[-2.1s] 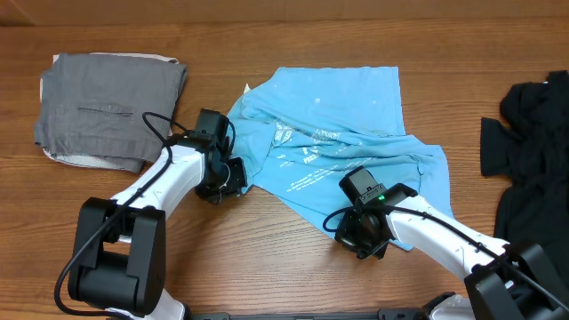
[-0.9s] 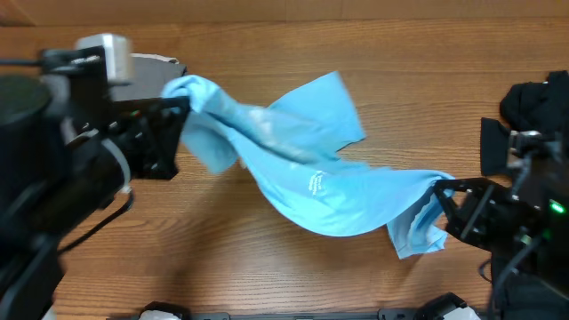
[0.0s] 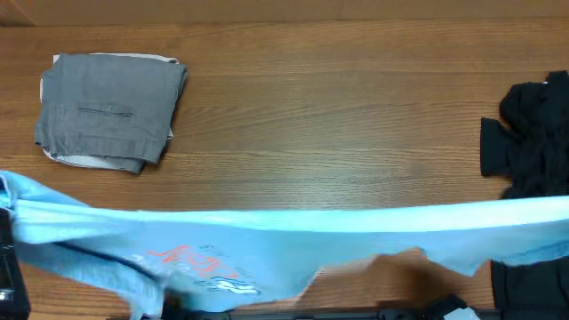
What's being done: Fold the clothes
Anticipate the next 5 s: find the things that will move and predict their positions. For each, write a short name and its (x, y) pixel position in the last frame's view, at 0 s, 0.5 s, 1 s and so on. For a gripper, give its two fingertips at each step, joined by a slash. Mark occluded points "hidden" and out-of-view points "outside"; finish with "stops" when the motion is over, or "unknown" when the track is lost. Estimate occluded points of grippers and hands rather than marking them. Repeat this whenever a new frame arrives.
light blue printed t-shirt: (262, 244) (303, 233) (323, 193) (325, 184) (325, 182) stops
robot's left gripper: outside (95, 146)/(95, 146) (193, 67)/(193, 67) (229, 74)/(229, 74) (231, 73)/(231, 73) (223, 59)/(223, 59) (225, 68)/(228, 68) (229, 47)/(238, 45) (233, 80)/(233, 80) (181, 96)/(181, 96) (172, 127)/(172, 127)
robot's right gripper: outside outside (501, 102)/(501, 102) (462, 85)/(462, 85) (445, 66)/(445, 66) (439, 69)/(440, 69) (437, 64)/(441, 65) (426, 58)/(447, 66) (420, 85)/(430, 89) (401, 84)/(435, 99) (401, 83)/(435, 98)

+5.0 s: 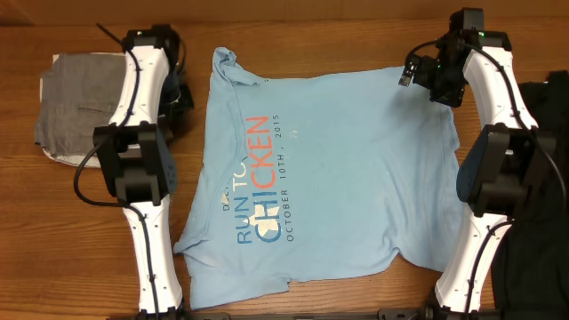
stack of folded gray and beige clothes: (108, 110) (85, 108) (82, 108) stops
robot's left gripper: (172, 127)/(172, 127) (134, 132)/(134, 132) (164, 109)/(164, 109) (144, 110)/(144, 110) (136, 86)/(137, 86) (231, 61)/(231, 61) (236, 115)/(249, 113) (227, 124)/(244, 120) (233, 126)/(240, 124) (218, 122)/(224, 121) (201, 122)/(211, 120)

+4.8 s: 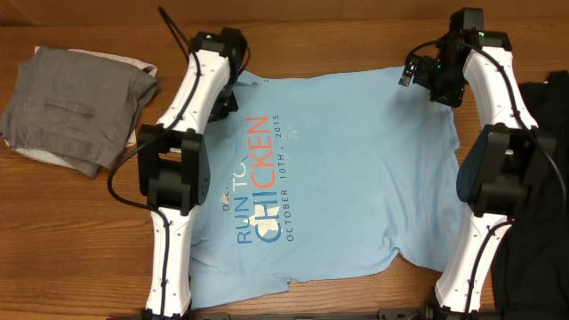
robot's left gripper: (201, 121)/(206, 120) (219, 120)/(235, 116) (235, 121)/(250, 118) (240, 123)/(240, 123) (219, 121)/(219, 121) (187, 113)/(188, 113) (165, 114)/(171, 113) (218, 68)/(218, 67) (246, 90)/(246, 90) (238, 88)/(238, 88) (238, 79)/(238, 79)

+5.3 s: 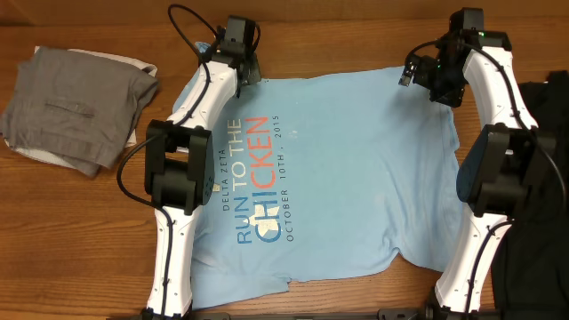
robot's left gripper: (239, 73)/(239, 73) (251, 56)/(251, 56) (260, 61)/(260, 61) (243, 61)/(243, 61) (239, 56)/(239, 56) (244, 59)/(244, 59) (244, 64)/(244, 64) (248, 60)/(248, 60) (254, 53)/(271, 51) (238, 57)/(238, 57) (243, 71)/(243, 71)

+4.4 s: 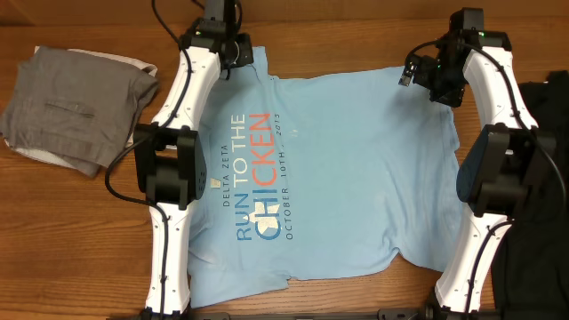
robot's left gripper: (240, 55)/(240, 55) (244, 71)/(245, 71) (242, 64)/(242, 64) (249, 50)/(258, 48) (209, 52)/(246, 49) (176, 94)/(234, 88) (174, 227)/(211, 223) (191, 219)/(214, 218) (193, 210)/(214, 213) (192, 208)/(216, 211) (196, 210)/(211, 212)

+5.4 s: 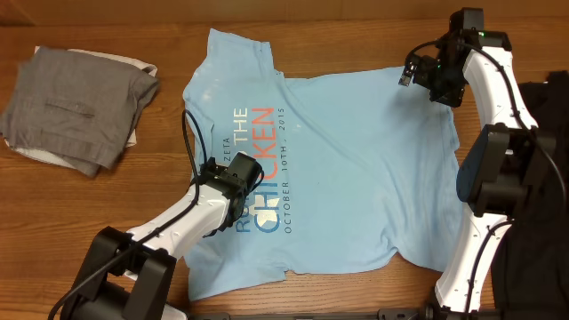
robot's left gripper: (191, 209)/(201, 210) (169, 207)/(170, 206) (133, 223)/(153, 213) (141, 156)/(158, 146) (180, 153)/(191, 147) (178, 157)/(191, 151) (161, 105)/(202, 86) stops
robot's right gripper: (401, 83)/(435, 98) (401, 83)/(435, 98) (401, 83)/(435, 98) (401, 83)/(435, 98) (401, 83)/(435, 98) (401, 83)/(435, 98) (401, 83)/(435, 98) (400, 83)/(435, 98) (411, 94)/(417, 97) (423, 80)/(423, 80) (417, 86)/(417, 86)

